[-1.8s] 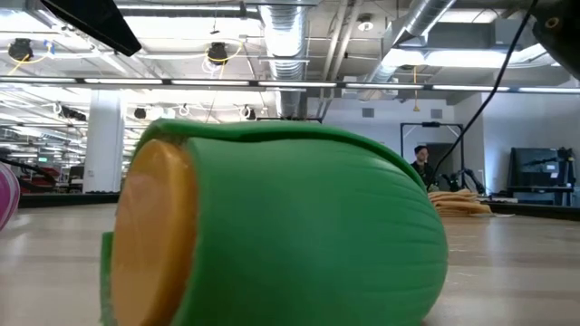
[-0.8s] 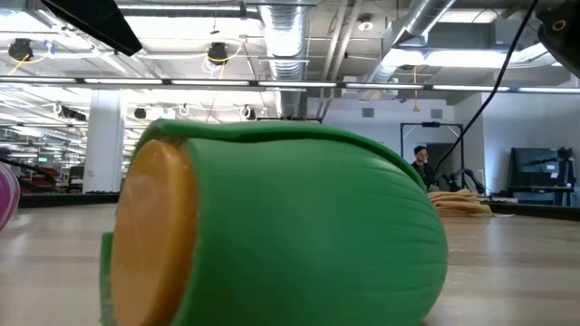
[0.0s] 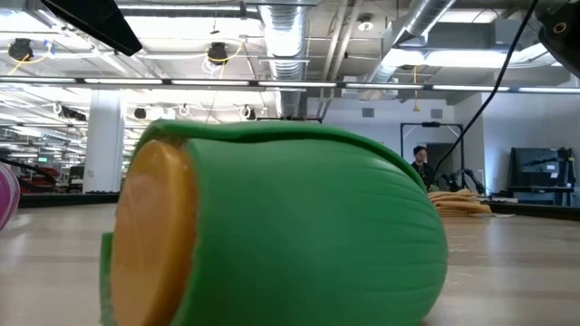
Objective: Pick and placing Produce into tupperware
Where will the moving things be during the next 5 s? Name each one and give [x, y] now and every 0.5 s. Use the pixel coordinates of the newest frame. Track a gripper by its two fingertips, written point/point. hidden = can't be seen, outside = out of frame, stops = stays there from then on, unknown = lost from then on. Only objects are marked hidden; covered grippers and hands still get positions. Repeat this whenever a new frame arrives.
brown round toy fruit: hidden hidden [578, 45] [507, 17] [405, 53] [361, 86] [333, 119] [325, 131] hidden hidden hidden
robot's left gripper: [134, 53]/[138, 50] [134, 53]/[138, 50] [134, 54]/[139, 49] [134, 54]/[140, 48] [134, 54]/[145, 44] [130, 57]/[145, 44] [127, 59]/[145, 44] stops
robot's right gripper: outside outside outside [475, 20]/[507, 44] [377, 50]/[404, 65] [330, 78]/[354, 87] [316, 114]/[339, 123] [304, 126]/[326, 138] [291, 161]/[315, 169] [290, 166]/[313, 174] [287, 166]/[315, 175]

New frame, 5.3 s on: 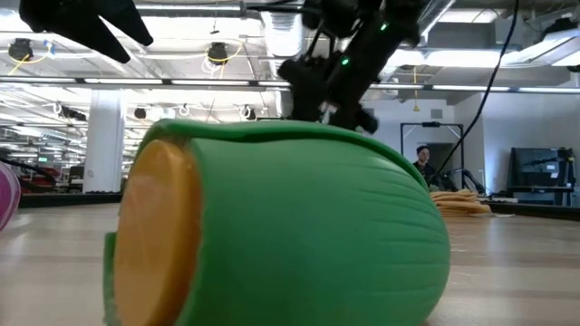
robot's left gripper: [129, 60]/[148, 44] [134, 56]/[152, 41] [149, 43]/[160, 31] stops
robot's right gripper: [286, 142]/[313, 153] [330, 94]/[352, 108] [397, 73]/[406, 91] [409, 135]/[418, 140] [400, 172]/[413, 168] [396, 190]/[396, 179] [386, 199]/[382, 187] [391, 219]/[382, 209] [384, 221]/[374, 216] [381, 220]/[373, 217] [380, 220]/[374, 218]

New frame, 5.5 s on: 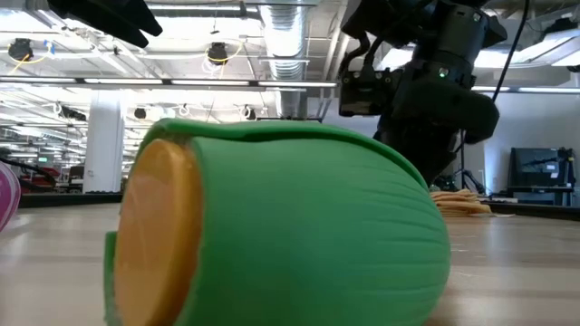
robot's left gripper: [147, 44]/[158, 34] [149, 43]/[160, 34] [150, 44]/[163, 34] [150, 44]/[163, 34] [147, 54]/[160, 46] [141, 78]/[154, 69] stops
robot's right gripper: [384, 216]/[380, 214] [365, 144]/[365, 148] [347, 153]/[350, 154] [333, 154]/[337, 156] [333, 168]/[336, 169] [334, 169]/[337, 170] [333, 168]/[338, 170] [355, 104]/[352, 118] [344, 96]/[339, 118] [345, 112]/[338, 135] [334, 123]/[329, 152]

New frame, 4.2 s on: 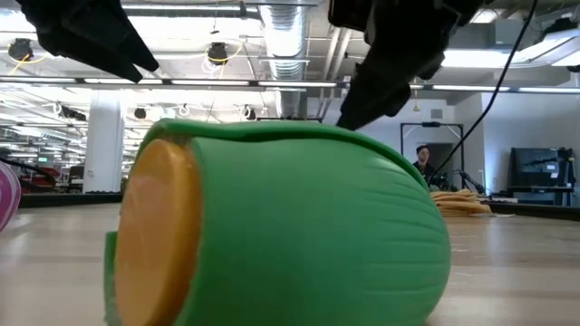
robot's right gripper: [346, 107]/[339, 128] [341, 112]/[335, 139] [330, 126]/[324, 152] [320, 123]/[314, 149] [317, 122]/[311, 147] [307, 177]/[303, 189] [318, 217]/[315, 220] [317, 216]/[315, 219] [317, 216]/[315, 219] [318, 208]/[318, 213] [329, 145]/[329, 160]

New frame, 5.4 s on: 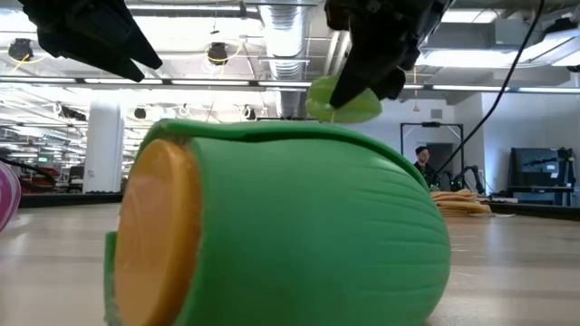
light green toy vegetable: [343, 100] [336, 115] [332, 125] hidden hidden hidden hidden hidden hidden hidden hidden
robot's right gripper: [334, 104]/[338, 119] [325, 124]/[334, 130] [318, 131]/[331, 137] [316, 161]/[329, 164] [321, 165]/[336, 169] [320, 165]/[337, 169] [317, 179]/[334, 182] [312, 175]/[329, 179] [309, 173]/[328, 179] [308, 162]/[330, 170] [323, 105]/[341, 121]

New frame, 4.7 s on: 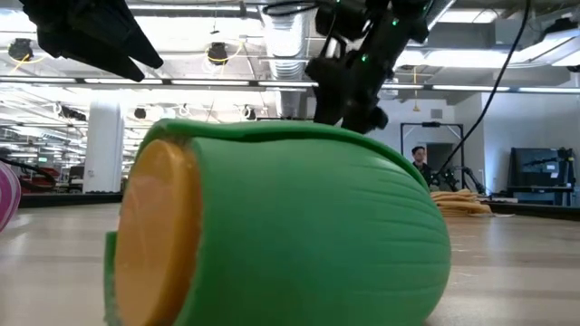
robot's left gripper: [144, 78]/[158, 65] [135, 84]/[142, 74] [71, 73]/outside [36, 32]/outside [49, 91]/outside [44, 134]/outside [28, 176]/outside [38, 215]/outside [33, 228]/outside [21, 231]/outside [26, 229]/outside
robot's right gripper: [312, 141]/[332, 152] [335, 67]/[347, 94] outside/[402, 38] outside/[490, 36] outside outside outside outside outside outside outside/[572, 21]

